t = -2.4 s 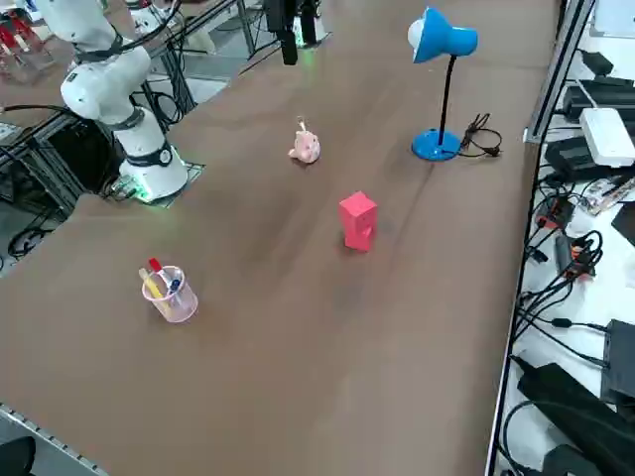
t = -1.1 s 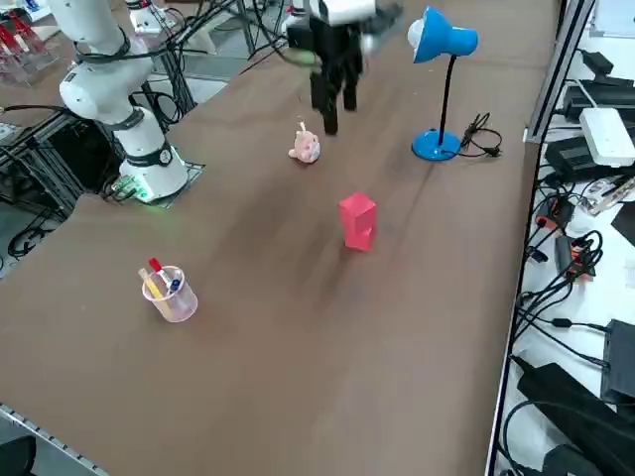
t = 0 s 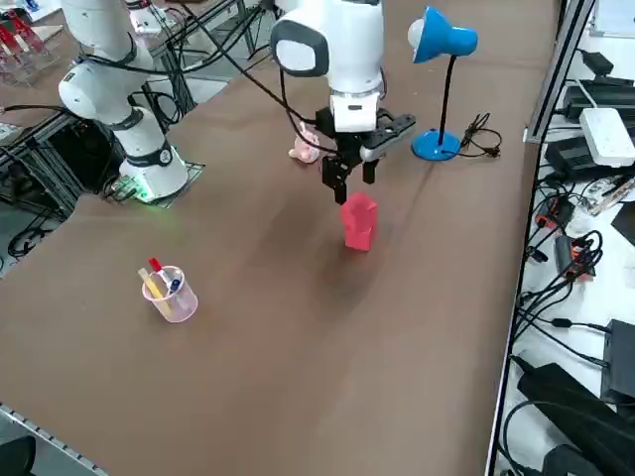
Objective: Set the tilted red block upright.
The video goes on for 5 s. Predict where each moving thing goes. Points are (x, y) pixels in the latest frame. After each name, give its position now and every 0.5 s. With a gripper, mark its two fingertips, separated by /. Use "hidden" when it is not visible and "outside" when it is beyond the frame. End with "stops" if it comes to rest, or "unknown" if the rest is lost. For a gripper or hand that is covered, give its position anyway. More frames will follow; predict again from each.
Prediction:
gripper: (340, 202)/(369, 182) (340, 197)/(370, 178) (340, 201)/(372, 183) (341, 208)/(372, 191) (341, 211)/(372, 193) (342, 215)/(373, 197) (342, 215)/(373, 198) (341, 219)/(372, 202) (343, 223)/(370, 208) (350, 219)/(370, 201) (354, 218)/(366, 198)

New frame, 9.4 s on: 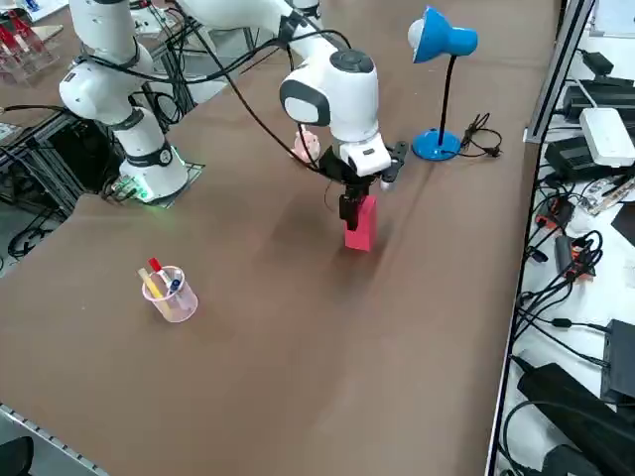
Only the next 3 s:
gripper: (352, 228)/(365, 202) (358, 223)/(370, 197) (367, 201)/(378, 175) (368, 150)/(379, 123) (363, 94)/(375, 68) (325, 43)/(338, 22) (297, 37)/(312, 19)

